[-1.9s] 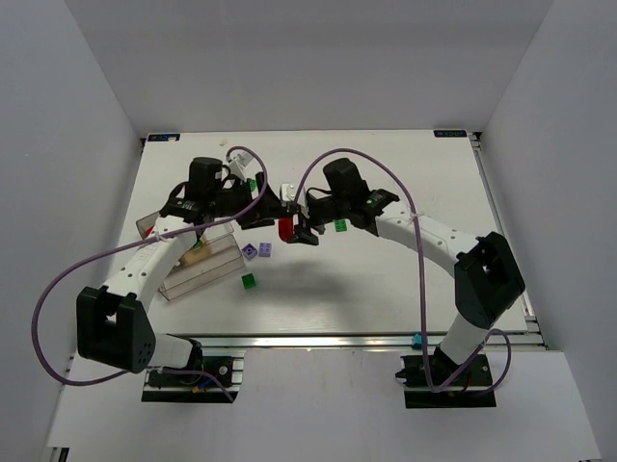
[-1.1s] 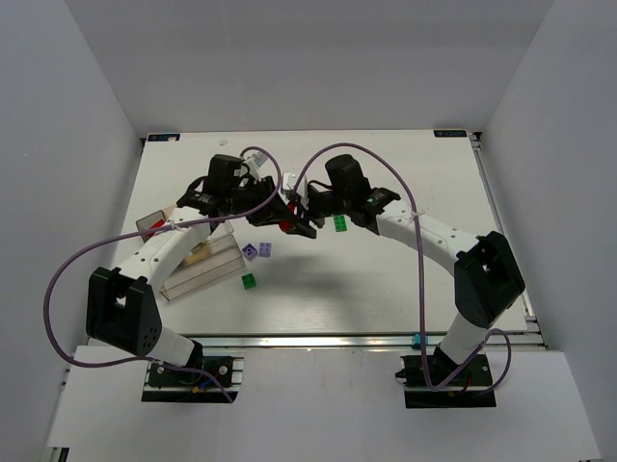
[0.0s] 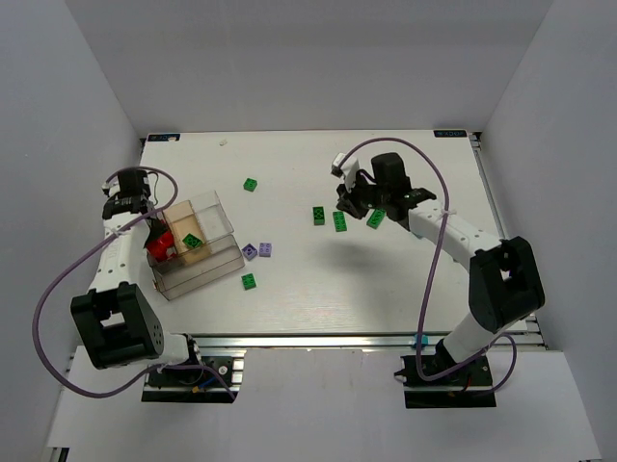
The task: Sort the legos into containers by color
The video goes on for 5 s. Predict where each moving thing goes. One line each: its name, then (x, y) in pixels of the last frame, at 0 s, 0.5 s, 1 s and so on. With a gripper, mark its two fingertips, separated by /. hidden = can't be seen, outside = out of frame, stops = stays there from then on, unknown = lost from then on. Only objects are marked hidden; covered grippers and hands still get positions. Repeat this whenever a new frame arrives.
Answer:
small square green lego brick: (249, 281) (249, 281) (249, 281) (249, 281) (250, 281) (255, 279) hidden hidden (177, 221) stops
robot's left gripper: (143, 245)/(153, 238) (139, 249)/(159, 236) (195, 222)/(196, 222) (254, 272)/(274, 268) (239, 286)/(262, 284) (250, 276)/(261, 275) (242, 216)/(254, 213) (182, 215)/(193, 210) (171, 220)/(182, 214) (170, 221)/(181, 216) (170, 225)/(188, 216)
robot's right gripper: (336, 207)/(338, 204) (339, 216)/(349, 200) (341, 211)/(341, 211) (337, 221)/(346, 207) (340, 222)/(351, 207) (342, 221)/(352, 207) (350, 209)/(350, 209) (364, 193)/(373, 189) (361, 209)/(371, 200) (360, 215)/(371, 203) (362, 228)/(371, 211)

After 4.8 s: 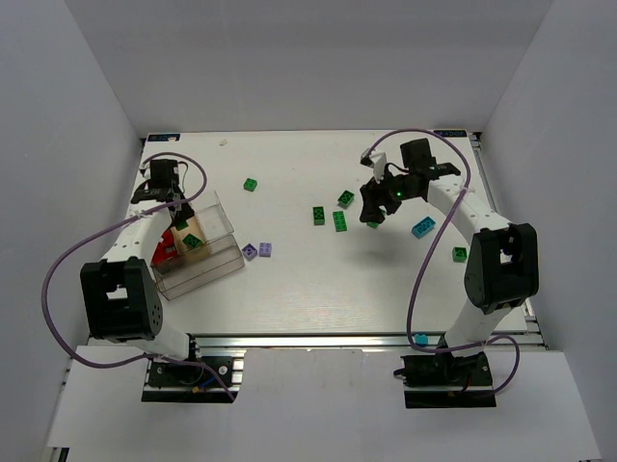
robot's left gripper: (173, 222)/(183, 217) (172, 224)/(194, 213) (185, 204)/(211, 192) (208, 213)/(230, 202) (242, 216)/(261, 209) (257, 220)/(277, 214) (265, 221)/(286, 216) stops
robot's right gripper: (360, 219)/(372, 205) (374, 251)/(372, 230) (387, 267)/(380, 247) (391, 273)/(385, 253) (365, 246)/(368, 228) (363, 243)/(367, 226) (360, 231)/(367, 216) stops

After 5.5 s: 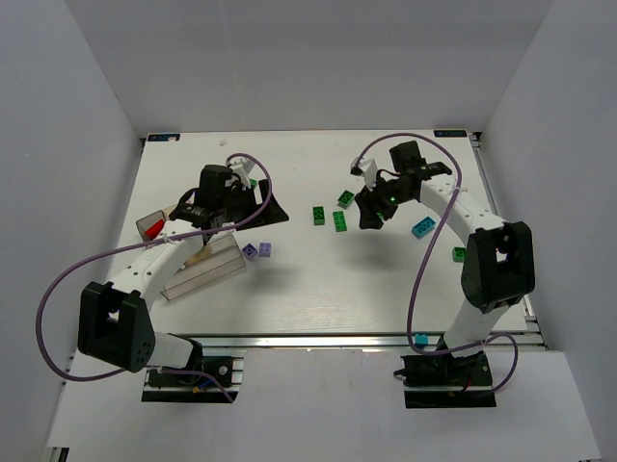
medium green lego brick: (318, 216) (318, 216) (318, 216) (318, 216) (315, 216) (311, 216) hidden (184, 229) (184, 233) stops
long green lego brick: (376, 218) (376, 218) (376, 218) (376, 218) (376, 218) (376, 218) (376, 218) (376, 218) (376, 218) (376, 218) (352, 213)
robot's left gripper: (266, 222)/(288, 217) (266, 220)/(288, 216) (286, 207)/(309, 203) (310, 214)/(334, 213) (305, 217)/(320, 217) (292, 204)/(303, 203) (195, 206)/(205, 201) (176, 231)/(189, 224) (172, 229)/(195, 216) (171, 216)/(195, 199) (174, 220)/(197, 203)
robot's right gripper: (360, 226)/(369, 213) (359, 224)/(369, 210) (363, 204)/(384, 194) (373, 193)/(395, 189) (375, 192)/(396, 189) (375, 200)/(395, 196) (369, 207)/(392, 204) (369, 211)/(393, 208) (365, 220)/(390, 219) (368, 222)/(382, 221) (364, 220)/(374, 217)

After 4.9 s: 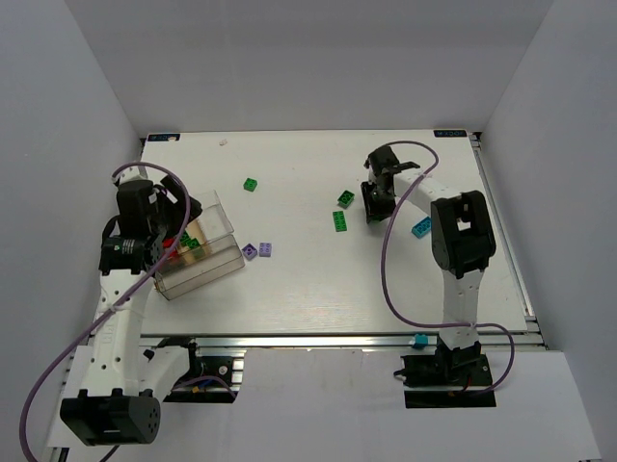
long green lego brick: (376, 218) (294, 203) (214, 223) (190, 234) (192, 232) (192, 232) hidden hidden hidden hidden (192, 232)
robot's left gripper: (174, 220)/(197, 203) (168, 218)/(192, 200) (151, 217)/(176, 199) (152, 226)/(178, 208) (164, 215)/(181, 203) (216, 198)/(230, 188) (245, 179)/(266, 173) (237, 184)/(258, 183) (244, 186)/(256, 185) (247, 183)/(257, 183) (192, 176)/(203, 171)
robot's right gripper: (369, 221)/(379, 219) (307, 215)/(311, 208) (210, 236)/(213, 228) (183, 235)/(188, 225) (186, 232)/(197, 213) (295, 157)/(306, 150) (333, 197)/(343, 184) (346, 191)/(355, 178) (349, 192)/(357, 180) (350, 197)/(357, 184) (350, 202)/(353, 198)

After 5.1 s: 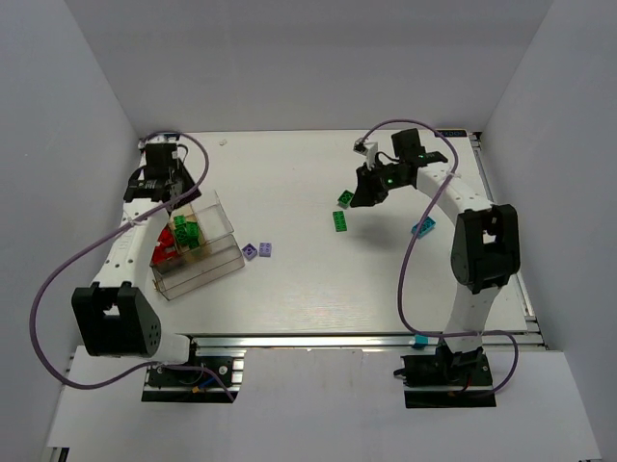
long green lego brick: (339, 221) (339, 221) (339, 221) (336, 222) (279, 211) (224, 197) (190, 241) stops
robot's left gripper: (184, 199)/(195, 193) (174, 233)/(189, 225) (169, 220)/(190, 208) (166, 218)/(186, 203) (170, 216)/(190, 201) (156, 217)/(177, 203) (157, 229)/(180, 216) (170, 218)/(185, 209) (227, 209)/(236, 202) (319, 195)/(339, 197) (324, 199)/(344, 205)
robot's right gripper: (350, 205)/(353, 202) (342, 214)/(354, 204) (334, 226)/(350, 215) (335, 226)/(341, 222) (298, 224)/(301, 218) (189, 223)/(192, 215) (176, 229)/(182, 219) (194, 218)/(199, 210) (357, 170)/(371, 164) (421, 208)/(449, 205) (441, 212)/(469, 214)

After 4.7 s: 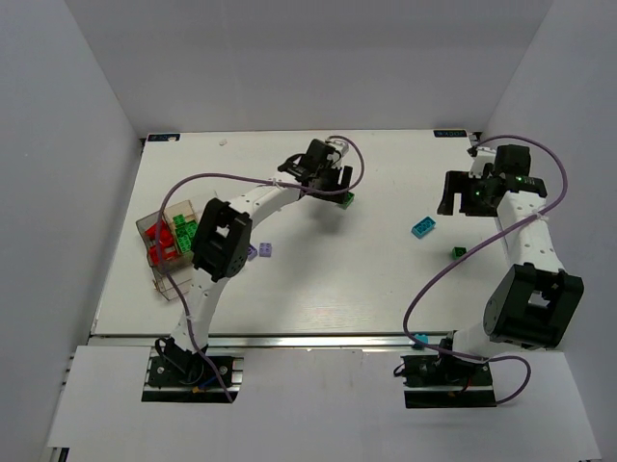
medium green lego brick: (346, 198) hidden hidden hidden hidden hidden (192, 235) (192, 235) (192, 235) (192, 235) hidden
small square green lego brick: (460, 254) (460, 254) (460, 254) (460, 254) (460, 254) (460, 254) (460, 254) (461, 253) (425, 231) (264, 202) hidden
robot's left gripper: (325, 194)/(346, 199) (330, 199)/(350, 205) (342, 197)/(359, 203) (336, 195)/(345, 197) (201, 186)/(213, 182) (170, 240)/(181, 235) (168, 240)/(190, 229) (172, 222)/(196, 209) (178, 215)/(201, 201) (175, 214)/(198, 200) (159, 223)/(184, 208)
robot's right gripper: (438, 211)/(467, 212) (442, 213)/(470, 215) (441, 213)/(469, 215) (441, 224)/(467, 224) (447, 242)/(462, 241) (446, 244)/(471, 241) (452, 248)/(480, 245) (452, 258)/(473, 255) (434, 237)/(444, 235) (251, 189)/(254, 181) (174, 238)/(177, 228)

